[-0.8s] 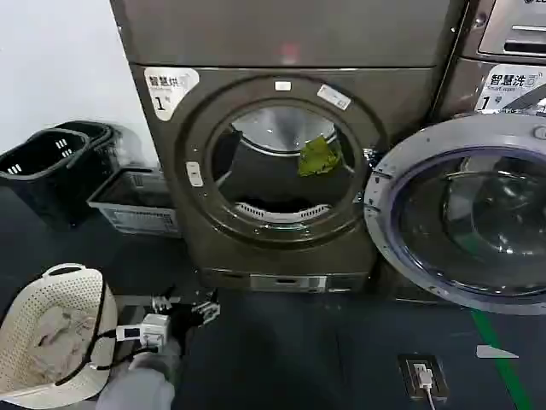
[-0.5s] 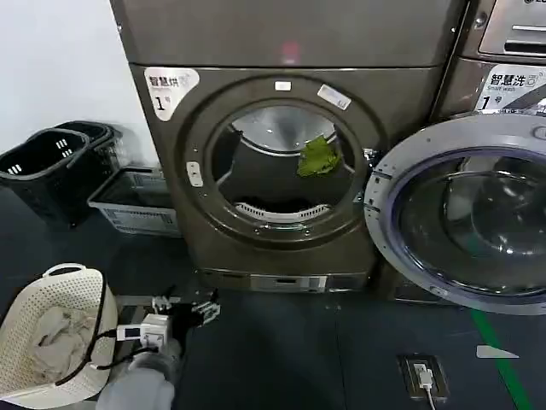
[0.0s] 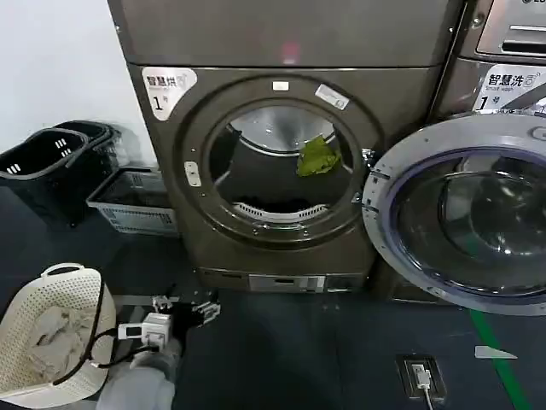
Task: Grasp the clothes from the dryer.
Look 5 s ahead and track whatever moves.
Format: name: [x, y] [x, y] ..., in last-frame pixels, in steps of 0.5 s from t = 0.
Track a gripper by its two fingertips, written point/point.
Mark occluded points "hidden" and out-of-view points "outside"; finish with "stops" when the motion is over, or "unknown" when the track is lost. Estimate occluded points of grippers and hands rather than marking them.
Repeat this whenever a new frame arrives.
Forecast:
green cloth: [317, 157] [306, 157] [294, 157] [288, 157] [288, 161] [287, 167] [286, 174] [285, 184] [283, 195] [281, 206] [279, 212]
robot's left gripper: [175, 286]/[207, 290] [175, 287]/[207, 290] [176, 288]/[208, 291] [178, 286]/[210, 290] [179, 285]/[211, 288] [179, 285]/[212, 289] [181, 285]/[213, 289] [184, 284]/[216, 288] [184, 284]/[216, 288] [187, 285]/[218, 288] [187, 277]/[218, 281]

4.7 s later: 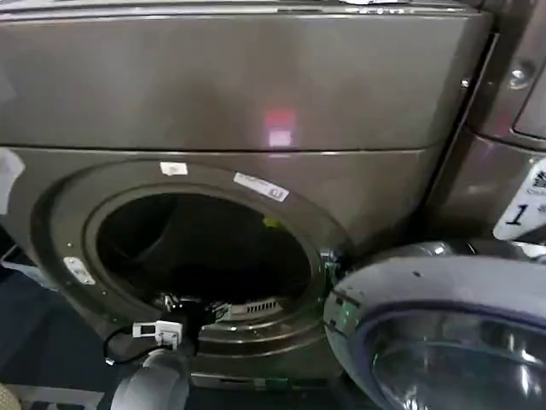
robot's left gripper: [188, 283]/[219, 286] [186, 267]/[216, 270] [195, 237]/[223, 244] [237, 233]/[248, 257] [243, 243]/[242, 270] [244, 253]/[242, 279] [246, 268]/[244, 294] [250, 282]/[250, 282] [255, 283]/[255, 283] [259, 244]/[259, 244] [247, 203]/[247, 203]

